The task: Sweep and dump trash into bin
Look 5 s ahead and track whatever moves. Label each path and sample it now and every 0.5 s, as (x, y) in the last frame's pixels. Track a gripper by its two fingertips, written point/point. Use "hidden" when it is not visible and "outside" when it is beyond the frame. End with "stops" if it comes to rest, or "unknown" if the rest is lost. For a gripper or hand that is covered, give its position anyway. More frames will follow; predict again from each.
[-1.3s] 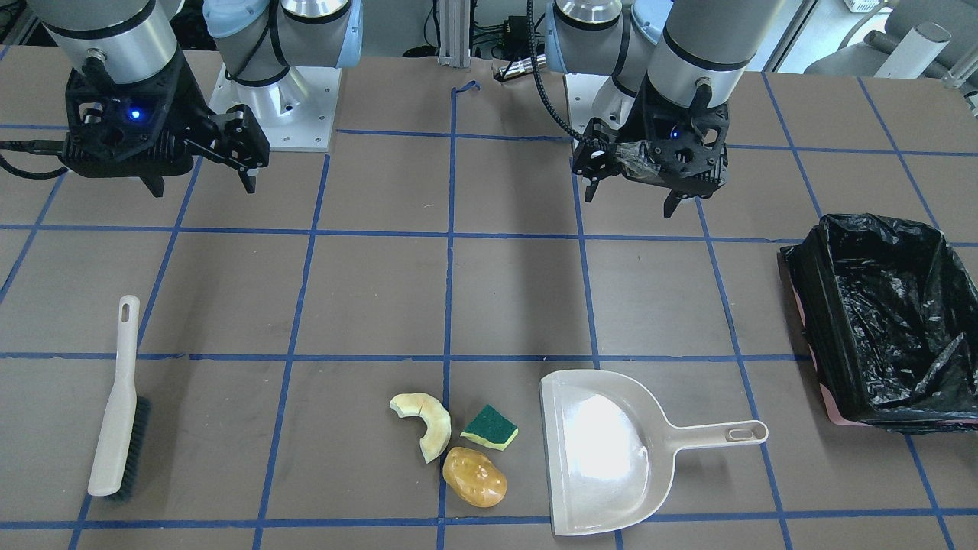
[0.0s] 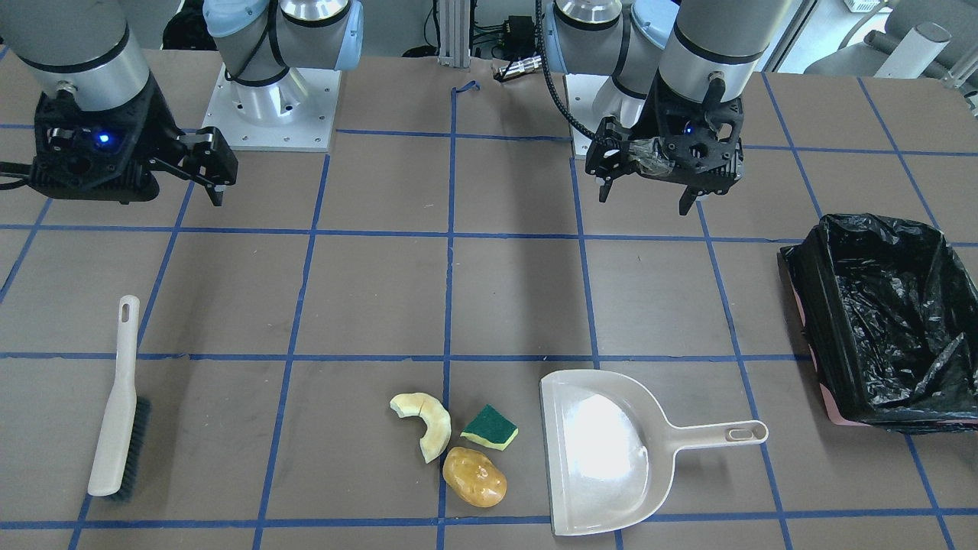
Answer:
robot's left gripper: (676, 212)/(603, 200) (677, 207)/(605, 196) (670, 204)/(600, 194) (705, 243)/(637, 223) (736, 323)/(675, 282) (736, 374)/(694, 318) (713, 404)/(693, 342) (716, 440)/(695, 379) (723, 456)/(706, 395) stops
robot's right gripper: (218, 201)/(134, 199) (163, 210)/(80, 208) (132, 213)/(50, 211) (102, 222)/(21, 225) (95, 258)/(15, 266) (124, 284)/(52, 296) (142, 303)/(78, 314) (152, 324)/(92, 332) (145, 334)/(88, 338) (148, 338)/(97, 342) (153, 341)/(113, 345)

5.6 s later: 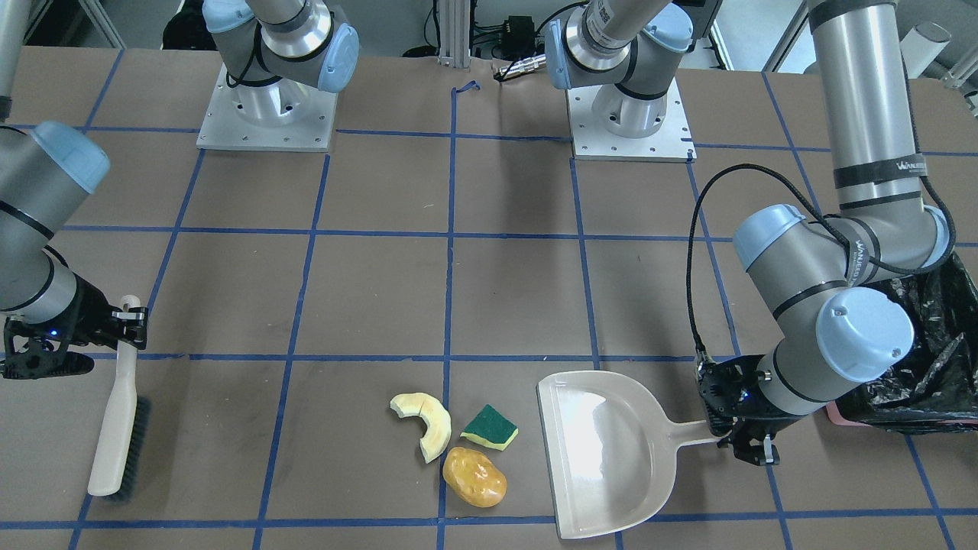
white hand brush: (118, 406) (162, 408) (206, 410) (250, 410) (296, 403) (342, 397) (387, 393) (430, 405) (472, 407) (511, 398) (551, 389)
pale yellow curved fruit slice: (426, 422) (426, 422) (426, 422) (426, 422) (426, 422) (426, 422) (431, 425) (464, 446) (497, 453) (531, 445) (565, 437)
green and yellow sponge: (489, 428) (489, 428) (489, 428) (489, 428) (489, 428) (489, 428) (492, 429) (509, 438) (535, 442) (570, 441) (605, 439)
orange-brown potato: (474, 477) (474, 477) (474, 477) (474, 477) (474, 477) (474, 477) (476, 480) (489, 499) (497, 510) stops
robot's right gripper: (148, 342)/(120, 345) (137, 345)/(119, 346) (190, 348)/(172, 348) (290, 341)/(273, 340) (359, 325)/(343, 323) (392, 327)/(376, 325) (407, 330)/(391, 328) (452, 344)/(436, 342) (497, 348)/(481, 345) (539, 337)/(523, 335) (586, 322)/(570, 319)

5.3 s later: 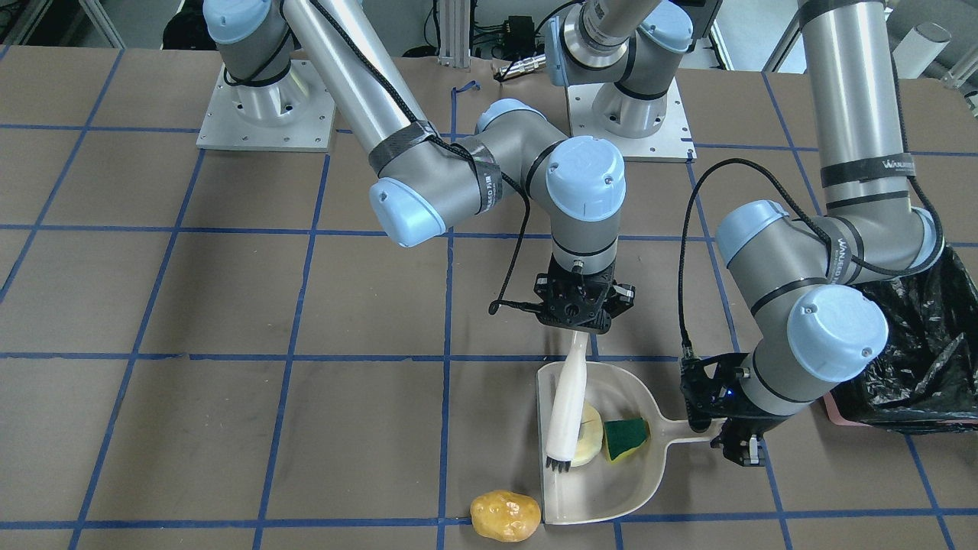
white hand brush: (573, 383) (514, 403) (455, 423) (443, 458) (445, 497) (459, 519) (504, 494) (507, 484) (481, 483) (439, 481) (266, 465)
white dustpan: (619, 440) (619, 440) (619, 440) (619, 440) (619, 440) (619, 440) (619, 440) (618, 440) (618, 440) (617, 438) (614, 419)
pale yellow curved fruit slice: (584, 432) (584, 432) (584, 432) (584, 432) (584, 432) (584, 432) (584, 430) (583, 428) (583, 426) (582, 422) (579, 401)
green and yellow sponge: (625, 438) (625, 438) (625, 438) (625, 438) (625, 438) (625, 438) (625, 435) (624, 434) (623, 433) (622, 430) (620, 410)
orange-brown potato: (504, 515) (504, 515) (504, 515) (505, 515) (505, 515) (513, 509) (540, 488) (559, 481) (574, 484) (587, 484) (593, 468)
robot's left gripper: (715, 445)/(710, 423) (716, 445)/(711, 423) (715, 445)/(711, 423) (716, 445)/(711, 423) (716, 445)/(711, 423) (716, 445)/(711, 423) (716, 445)/(711, 423) (715, 445)/(711, 423) (716, 445)/(711, 423) (714, 443)/(709, 421) (720, 419)/(713, 397)
robot's right gripper: (590, 321)/(574, 318) (543, 322)/(526, 319) (465, 337)/(446, 336) (439, 382)/(422, 383) (439, 414)/(421, 415) (449, 432)/(432, 433) (489, 409)/(473, 411) (528, 382)/(512, 384) (528, 371)/(512, 373) (452, 385)/(434, 385) (291, 362)/(270, 361)

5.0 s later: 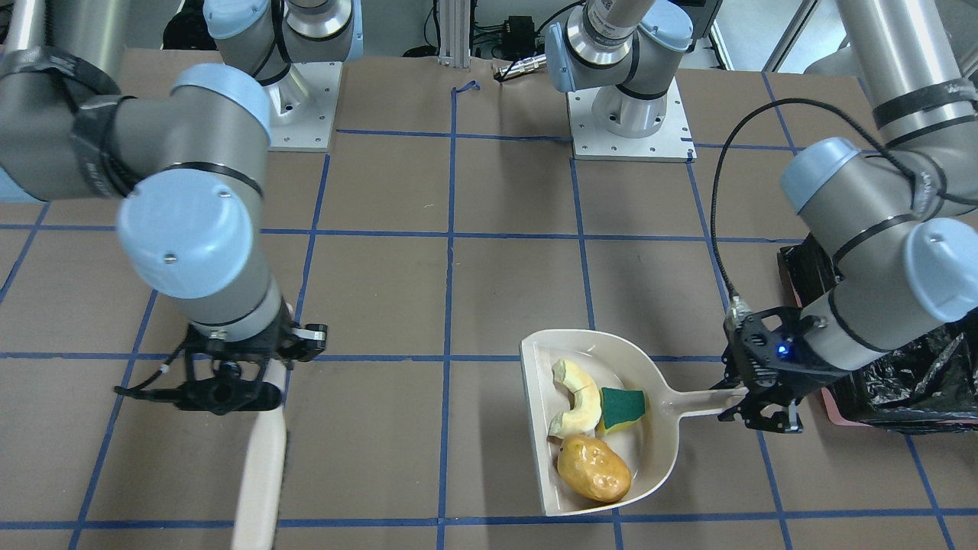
white hand brush: (264, 464) (201, 450) (139, 436) (109, 428) (114, 425) stops
white dustpan: (614, 419) (737, 353) (860, 287) (921, 254) hidden hidden hidden hidden hidden (725, 390) (637, 421)
pale yellow curved fruit slice: (579, 400) (699, 339) (820, 278) (908, 240) (963, 226) (930, 262) (879, 310) hidden hidden hidden hidden
green and yellow sponge: (620, 409) (741, 346) (862, 282) (923, 251) hidden hidden (908, 304) hidden hidden hidden hidden
orange-brown potato: (593, 467) (731, 400) (869, 332) (950, 297) (973, 294) (937, 321) (888, 355) hidden hidden hidden hidden
robot's left gripper: (721, 419)/(713, 396) (812, 344)/(802, 320) (968, 276)/(955, 254) outside outside outside outside outside outside (848, 415)/(847, 391) (739, 435)/(735, 412)
robot's right gripper: (289, 361)/(268, 361) (154, 343)/(134, 343) (142, 356)/(123, 355) (140, 363)/(122, 362) (145, 359)/(127, 360) (141, 359)/(124, 359) (139, 359)/(122, 359) (142, 359)/(123, 359) (145, 360)/(117, 360) (134, 356)/(70, 356) (91, 317)/(14, 313)

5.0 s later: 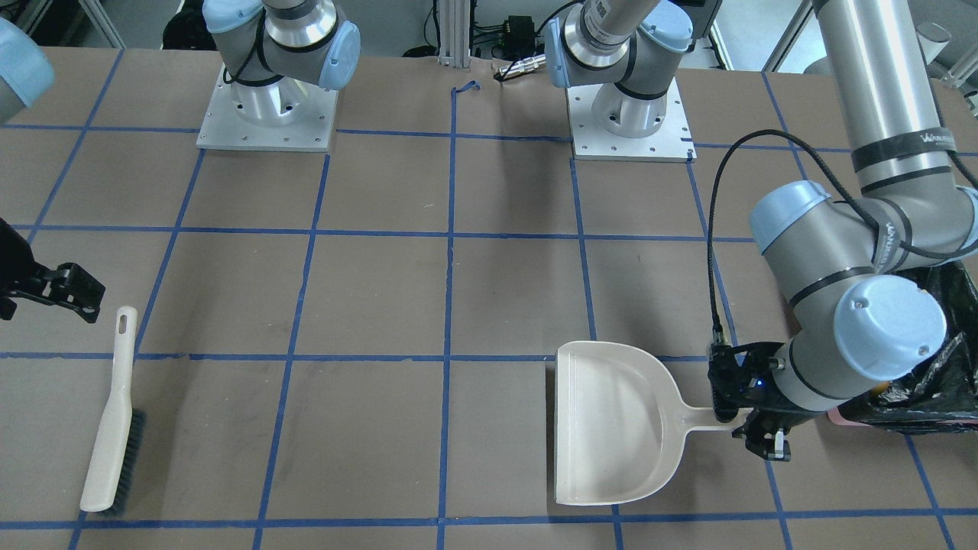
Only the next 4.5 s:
white dustpan: (636, 422) (626, 435) stops
robot's left gripper: (738, 435)/(735, 412) (721, 446)/(716, 423) (726, 446)/(722, 424) (728, 446)/(724, 423) (730, 456)/(719, 405) (766, 416)/(732, 353) (809, 318)/(745, 268) (779, 216)/(707, 184) (711, 181)/(638, 169) (702, 179)/(630, 171)
robot's right gripper: (91, 316)/(13, 312) (69, 236)/outside (115, 227)/(29, 222) (206, 220)/(119, 223) (208, 213)/(121, 215) (207, 209)/(118, 210) (207, 209)/(119, 210) (209, 204)/(121, 204) (231, 190)/(148, 193) (248, 188)/(168, 190)

